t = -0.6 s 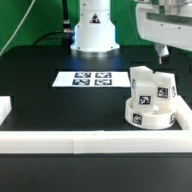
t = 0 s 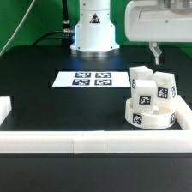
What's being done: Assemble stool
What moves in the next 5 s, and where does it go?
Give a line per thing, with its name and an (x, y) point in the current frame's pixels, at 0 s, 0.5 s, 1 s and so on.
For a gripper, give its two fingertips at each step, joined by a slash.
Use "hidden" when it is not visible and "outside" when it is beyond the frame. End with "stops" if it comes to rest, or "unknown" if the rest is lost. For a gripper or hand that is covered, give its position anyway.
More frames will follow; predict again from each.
white stool leg: (165, 91) (165, 91) (165, 91) (165, 91) (165, 91) (165, 91) (165, 91) (166, 91) (169, 90) (170, 90) (172, 91)
gripper: (166, 64)/outside (164, 66)/outside (170, 71)/outside (171, 74)/(186, 65) (166, 83)/(181, 73) (161, 87)/(176, 78) (165, 85)/(173, 80) (164, 85)/(176, 81) (163, 83)/(180, 82) (163, 82)/(181, 83) (166, 81)/(180, 84)

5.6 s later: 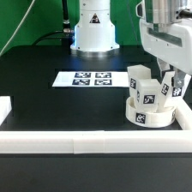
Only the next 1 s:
round white stool seat: (151, 112) (149, 108) (149, 107)
white stool leg: (148, 97) (143, 93) (138, 91)
white stool leg: (140, 83) (144, 79) (147, 80)
gripper: (169, 80)/(177, 85) (174, 79)/(172, 85) (175, 80)/(170, 85)

